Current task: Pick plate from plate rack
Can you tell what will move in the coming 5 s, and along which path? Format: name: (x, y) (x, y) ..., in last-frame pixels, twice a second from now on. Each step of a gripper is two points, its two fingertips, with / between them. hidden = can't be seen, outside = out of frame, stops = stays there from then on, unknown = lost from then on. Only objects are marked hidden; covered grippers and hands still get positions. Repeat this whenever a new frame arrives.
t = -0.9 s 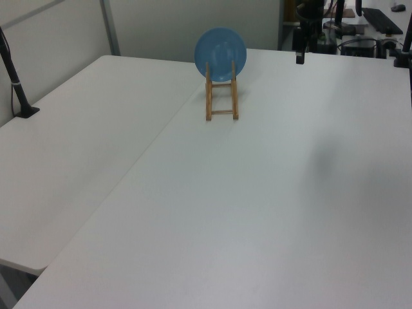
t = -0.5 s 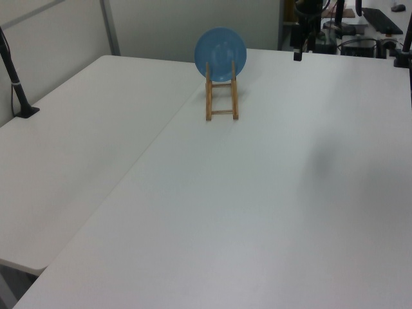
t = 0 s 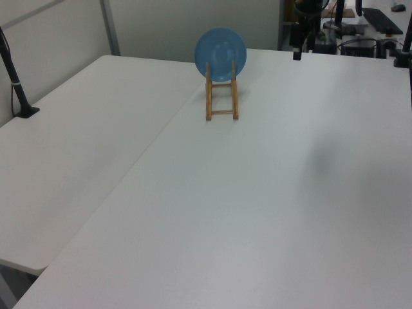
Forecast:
gripper: (310, 50)/(297, 60) (303, 48)/(291, 57) (282, 34)/(268, 42) (264, 28)/(247, 34) (248, 29)/(233, 34) (244, 39)/(232, 46) (251, 31)/(238, 39) (248, 37)/(237, 44) (242, 39)/(236, 43) (242, 38)/(238, 41) (242, 33)/(240, 35)

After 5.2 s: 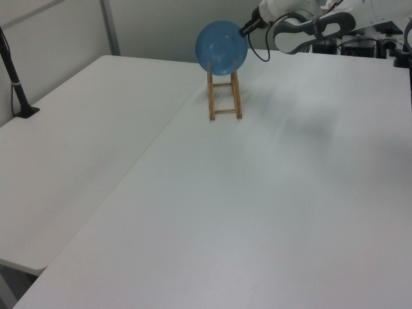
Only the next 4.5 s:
blue plate: (221, 48) (219, 46) (218, 34) (218, 11) (232, 43) (264, 93) (303, 128) (311, 137) stops
gripper: (242, 33)/(241, 34) (240, 31)/(239, 32) (239, 19)/(238, 19) outside (254, 36)/(253, 36) (282, 76)/(281, 77) (308, 111)/(307, 111) (319, 108)/(318, 113) (305, 71)/(299, 80) (302, 52)/(296, 64)

